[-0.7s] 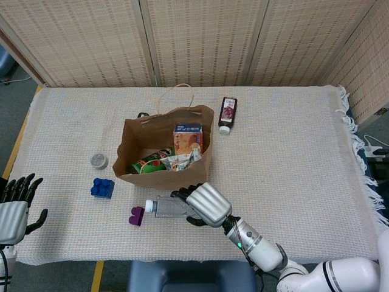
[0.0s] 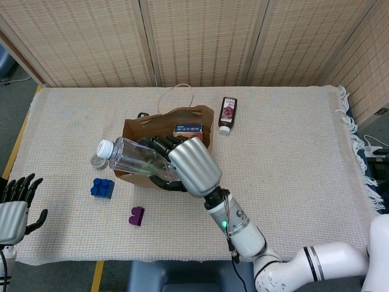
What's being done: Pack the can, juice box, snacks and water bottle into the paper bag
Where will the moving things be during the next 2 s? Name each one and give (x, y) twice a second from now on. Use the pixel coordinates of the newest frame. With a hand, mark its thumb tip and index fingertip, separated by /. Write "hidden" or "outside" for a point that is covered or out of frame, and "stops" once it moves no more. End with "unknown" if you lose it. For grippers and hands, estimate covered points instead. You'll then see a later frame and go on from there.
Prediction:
clear water bottle with white cap: (142, 159) (146, 128) (145, 123) (149, 140) (150, 165)
right robot hand: (151, 177)/(139, 142) (154, 147)/(145, 112) (155, 142)/(143, 104) (164, 148)/(150, 103) (172, 152)/(159, 107)

